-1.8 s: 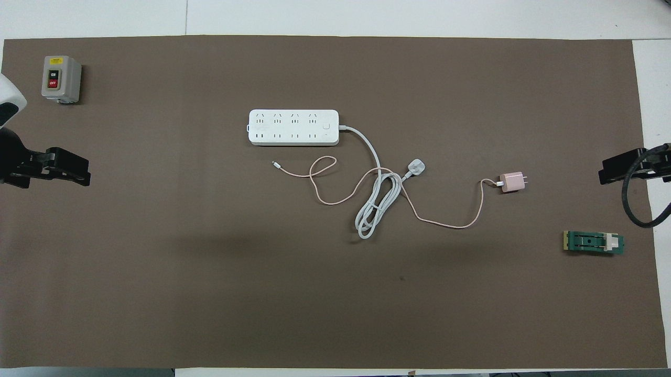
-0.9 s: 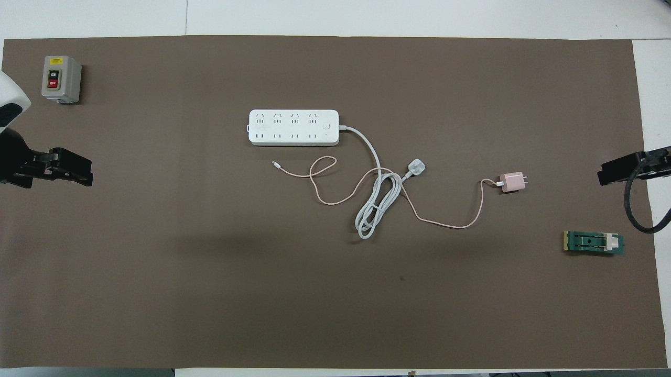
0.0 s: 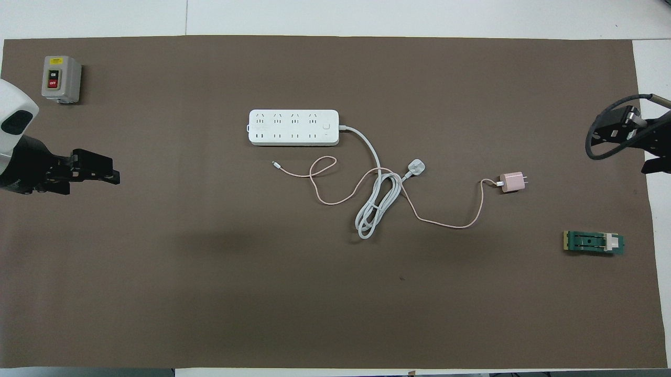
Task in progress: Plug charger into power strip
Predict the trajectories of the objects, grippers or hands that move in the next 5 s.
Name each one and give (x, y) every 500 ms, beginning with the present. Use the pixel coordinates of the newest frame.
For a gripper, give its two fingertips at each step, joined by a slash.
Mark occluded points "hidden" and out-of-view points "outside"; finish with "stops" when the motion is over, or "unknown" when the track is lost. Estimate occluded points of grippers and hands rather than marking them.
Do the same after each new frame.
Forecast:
robot's left gripper: (114, 178)/(67, 188) (140, 181)/(100, 195) (141, 178)/(102, 194) (159, 184)/(118, 199) (171, 173)/(144, 193) (188, 164)/(180, 182) (211, 175)/(211, 184) (226, 161)/(233, 170) (235, 157)/(243, 173) stops
robot's right gripper: (646, 164)/(594, 140) (592, 172)/(568, 129) (565, 163)/(556, 122) (540, 180)/(526, 143) (545, 191)/(531, 155) (532, 191)/(523, 154) (512, 194)/(503, 158) (517, 196)/(507, 161) (513, 198)/(504, 164) (517, 192)/(510, 165) (515, 186)/(510, 169)

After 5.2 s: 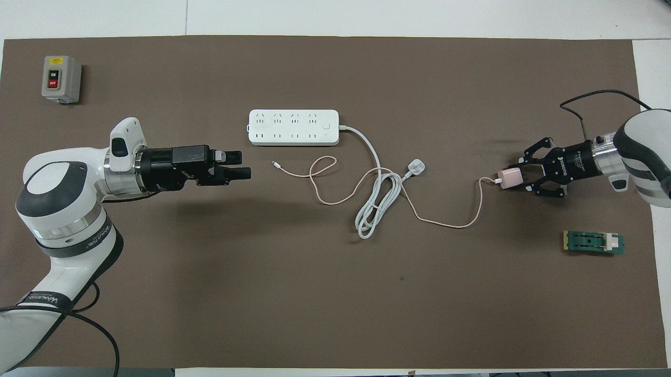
pink charger: (511, 178) (491, 153) (446, 133) (363, 139) (316, 160) (301, 168) (312, 154) stops
robot's left gripper: (240, 157)/(249, 172) (241, 158)/(250, 172) (241, 158)/(250, 173) (248, 154)/(255, 169) (279, 141)/(284, 157) (298, 141)/(299, 158) (292, 145)/(299, 158) (303, 147)/(311, 159) (312, 152)/(319, 163) (316, 150)/(319, 157) (318, 147)/(320, 153)
robot's right gripper: (514, 185)/(510, 168) (502, 159)/(496, 139) (457, 141)/(451, 119) (363, 149)/(357, 125) (332, 168)/(327, 145) (310, 179)/(306, 156) (321, 166)/(319, 142) stops

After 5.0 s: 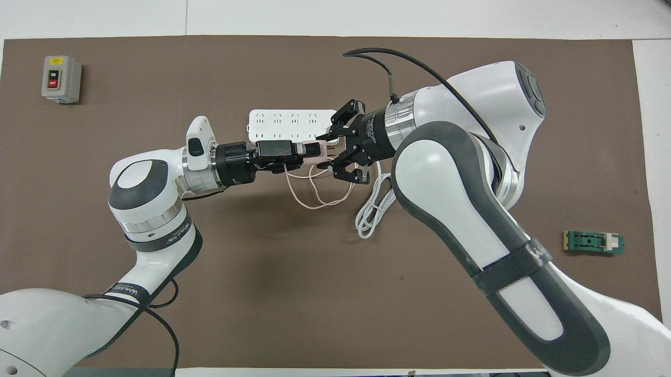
pink charger: (316, 152) (318, 153) (310, 155) (290, 154) (261, 148) hidden hidden hidden hidden hidden hidden
robot's left gripper: (318, 147)/(320, 152) (321, 148)/(322, 152) (321, 149)/(320, 153) (300, 156)/(294, 155) (255, 146)/(247, 137) (255, 130)/(251, 116) (254, 137)/(252, 123) (249, 133)/(249, 120) (255, 136)/(254, 124) stops
robot's right gripper: (321, 164)/(320, 141) (323, 165)/(322, 143) (322, 165)/(322, 143) (327, 178)/(325, 131) (357, 175)/(352, 129) (423, 179)/(405, 133) (498, 187)/(465, 147) (546, 189)/(501, 161) (613, 183)/(557, 179) (656, 175)/(592, 184) (654, 175)/(595, 180)

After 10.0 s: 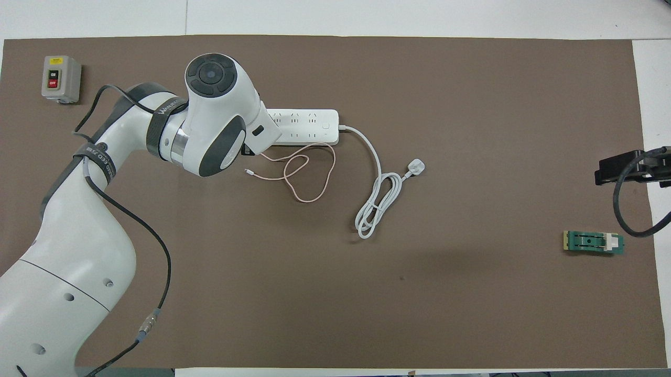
robot's left gripper: (257, 139)/(258, 127) (252, 139)/(253, 106) (250, 132)/(246, 93) (223, 141)/(209, 101) (169, 149)/(141, 113) (150, 163)/(109, 138) (127, 161)/(82, 139) (107, 156)/(57, 145) (87, 155)/(34, 147) (90, 161)/(34, 159) (100, 172)/(45, 180)

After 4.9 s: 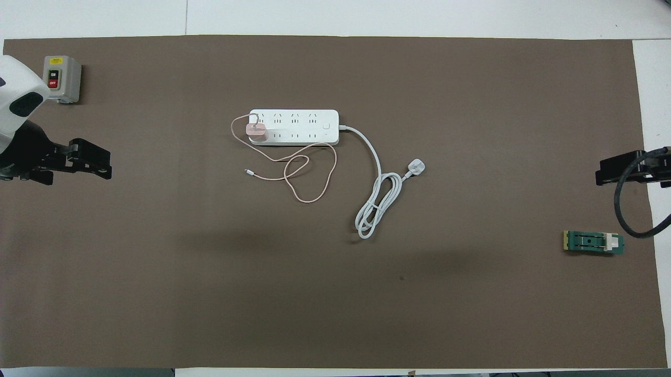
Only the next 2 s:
robot's left gripper: (106, 173)/(50, 178) (93, 166)/(39, 176) stops

